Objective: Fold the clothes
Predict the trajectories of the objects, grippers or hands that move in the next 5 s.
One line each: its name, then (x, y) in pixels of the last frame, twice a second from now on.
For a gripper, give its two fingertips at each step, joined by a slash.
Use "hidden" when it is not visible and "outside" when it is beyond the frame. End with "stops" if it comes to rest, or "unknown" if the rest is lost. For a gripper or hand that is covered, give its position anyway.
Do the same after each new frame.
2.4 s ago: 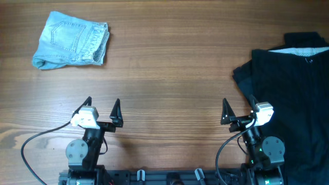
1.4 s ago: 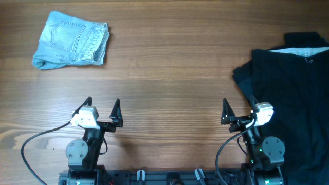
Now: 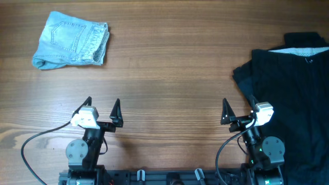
robot's left gripper: (90, 98)/(116, 99) (90, 98)/(116, 99) (90, 98)/(116, 99) (90, 98)/(116, 99) (90, 98)/(116, 99) (91, 98)/(117, 100) (85, 88)/(116, 95) (90, 64)/(118, 62) (97, 65)/(123, 63) stops
robot's right gripper: (224, 98)/(249, 95) (224, 98)/(249, 95) (224, 98)/(249, 95) (224, 98)/(249, 95) (224, 98)/(249, 95) (224, 98)/(249, 95) (221, 98)/(244, 88) (214, 62)/(239, 61) (237, 57)/(255, 65) (237, 76)/(241, 78) (253, 52)/(268, 59)

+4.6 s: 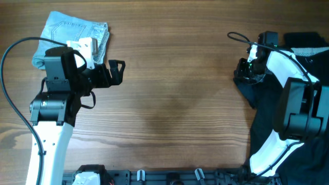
black shorts: (295, 112) (295, 112) (295, 112) (281, 109) (224, 103) (213, 104) stops
robot's left gripper: (97, 65)/(123, 63) (97, 65)/(123, 63) (97, 65)/(123, 63) (101, 64)/(126, 64) (45, 57)/(86, 56) (120, 41)/(143, 42) (164, 62)/(180, 64) (175, 71)/(175, 72) (145, 62)/(153, 61) (177, 75)/(184, 76) (184, 78)/(186, 79)
robot's right gripper: (236, 76)/(242, 78) (256, 48)/(270, 56) (250, 61)/(260, 67) (275, 39)/(275, 39) (138, 100)/(150, 88) (217, 45)/(240, 46) (211, 56)/(231, 59) (211, 58)/(230, 61) stops

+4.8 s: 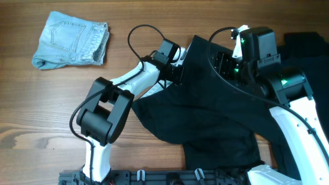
black shorts: (213, 104) (213, 104) (213, 104) (213, 104) (212, 103) (212, 103) (212, 103) (212, 102) (209, 101) (205, 99) (204, 99)
robot's left gripper: (178, 73)/(183, 74) (178, 75)/(182, 76) (176, 78)/(182, 79) (184, 77)/(184, 77) (156, 62)/(156, 62) (176, 74)/(184, 77) (174, 69)/(183, 73) (179, 73)/(179, 73) (162, 61)/(166, 62) (160, 67)/(169, 69) (136, 65)/(136, 65)

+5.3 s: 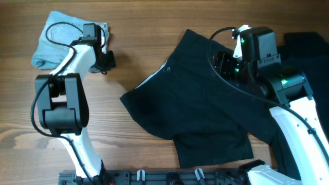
black shorts: (203, 99) (203, 99) (186, 92) (157, 88) (157, 88) (157, 88) (153, 85) (142, 78) (146, 78) (161, 79) (161, 79)
folded light blue denim shorts: (71, 42) (71, 42) (71, 42) (71, 42) (71, 42) (71, 42) (68, 41) (58, 40) stops
robot's left gripper: (108, 66)/(108, 66) (173, 73)/(173, 73) (151, 64)/(151, 64) (107, 63)/(107, 63) (128, 43)/(128, 43) (138, 45)/(138, 45) (114, 44)/(114, 44) (115, 38)/(116, 38) (103, 28)/(105, 28) (101, 34)/(104, 34) (98, 66)/(98, 66)
robot's right gripper: (212, 59)/(234, 62) (212, 61)/(234, 64) (212, 61)/(234, 64) (219, 66)/(238, 74) (239, 82)/(243, 85) (270, 84)/(274, 89) (242, 57)/(253, 63) (202, 78)/(213, 82) (201, 72)/(203, 73) (230, 61)/(239, 67) (240, 64)/(251, 70)

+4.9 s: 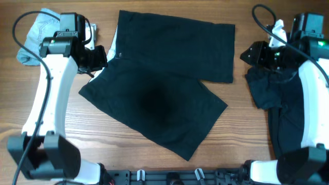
black shorts: (161, 79) (162, 79) (165, 76) (169, 74) stops
robot's left gripper: (99, 64)/(100, 63) (94, 63)/(100, 61) (94, 63)/(101, 61) (81, 86)/(86, 84) (99, 102)/(102, 100) (96, 107)/(107, 99) (94, 107)/(99, 104) (94, 104)/(94, 104) (97, 104)/(97, 104) (98, 101)/(99, 101) (99, 102)/(99, 101)
robot's right gripper: (240, 57)/(251, 63) (221, 103)/(232, 108) (234, 87)/(235, 88) (242, 76)/(255, 85) (238, 87)/(251, 98) (237, 88)/(251, 98) (237, 89)/(251, 98) (237, 93)/(252, 103) (221, 122)/(233, 133) (208, 136)/(212, 139) (208, 138)/(217, 143)

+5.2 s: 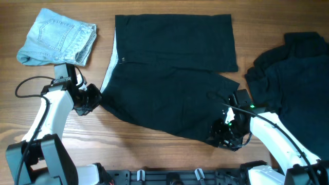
black shorts: (170, 75) (170, 75) (171, 73) (167, 71) (162, 69) (163, 70) (165, 72) stops
robot's left gripper: (99, 101)/(99, 101) (99, 101)/(99, 101) (100, 102)/(100, 102) (88, 104)/(88, 104) (81, 113)/(81, 113) (73, 104)/(73, 104) (74, 82)/(74, 82) (85, 78)/(93, 73) (102, 69)/(109, 66) (101, 69)/(107, 66) (110, 65)/(110, 65)
robot's right gripper: (207, 138)/(219, 146) (205, 138)/(216, 148) (211, 142)/(212, 143) (224, 112)/(225, 112) (235, 92)/(236, 92) (232, 71)/(233, 72) (220, 51)/(221, 51) (216, 51)/(217, 51) stops

